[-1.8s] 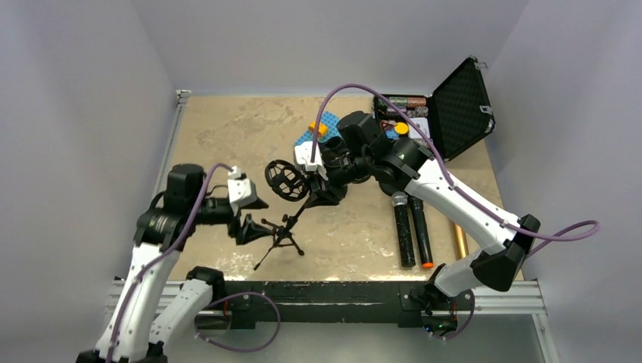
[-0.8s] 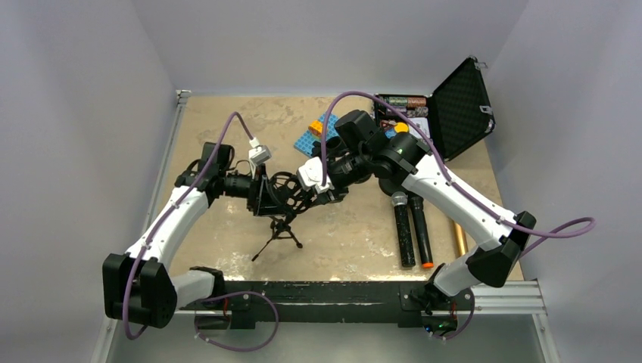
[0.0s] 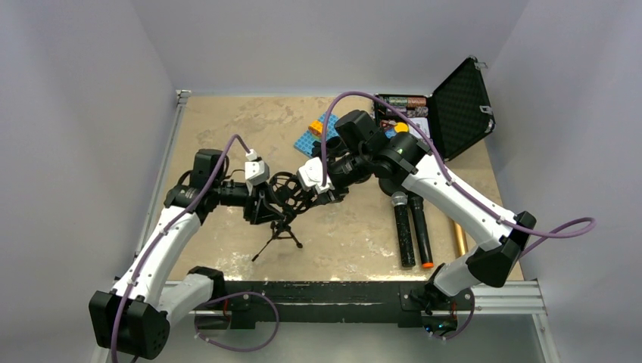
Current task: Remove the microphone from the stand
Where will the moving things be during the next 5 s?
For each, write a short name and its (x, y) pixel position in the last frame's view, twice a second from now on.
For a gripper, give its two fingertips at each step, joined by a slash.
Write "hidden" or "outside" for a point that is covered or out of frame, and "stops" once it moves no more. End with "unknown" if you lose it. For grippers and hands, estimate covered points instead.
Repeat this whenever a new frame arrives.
black tripod microphone stand with ring shock mount: (284, 209) (284, 209) (285, 206) (285, 197) (282, 192) (283, 190) (281, 193) stops
robot's left gripper: (283, 202)/(285, 216) (285, 209)/(286, 218) (288, 205)/(289, 209) (297, 190)/(299, 188) (274, 189)/(283, 199) (269, 202)/(277, 229) (271, 197)/(275, 224) (281, 205)/(279, 225) (284, 204)/(281, 221) (277, 218)/(275, 236) (279, 197)/(279, 213)
robot's right gripper: (309, 204)/(302, 191) (308, 204)/(302, 191) (308, 202)/(302, 189) (309, 198)/(303, 185) (301, 190)/(295, 176) (300, 195)/(295, 181) (295, 198)/(291, 185) stops

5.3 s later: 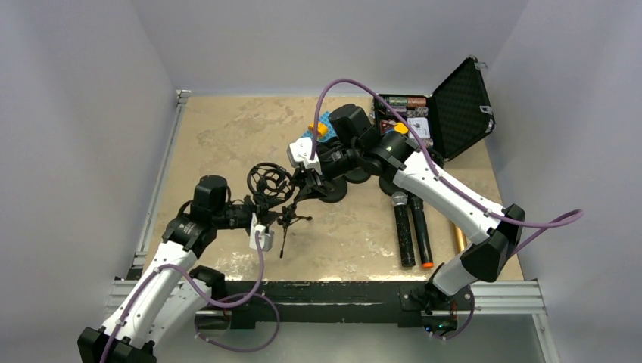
robot's left gripper: (282, 201)/(281, 214) (285, 204)/(283, 214) (286, 201)/(286, 208) (285, 202)/(287, 208) (286, 202)/(288, 205) (289, 186)/(292, 185) (270, 183)/(277, 200) (277, 202)/(278, 223) (290, 199)/(289, 220) (291, 199)/(289, 219) (285, 206)/(283, 226)

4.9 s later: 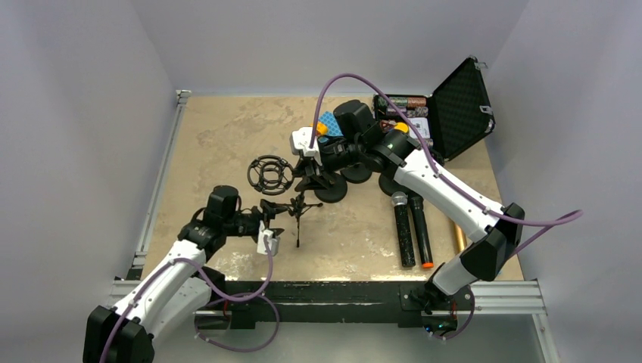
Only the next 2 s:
robot's left gripper: (287, 209)/(284, 229) (288, 197)/(287, 219) (286, 204)/(283, 225) (268, 208)/(270, 231) (262, 216)/(266, 239)

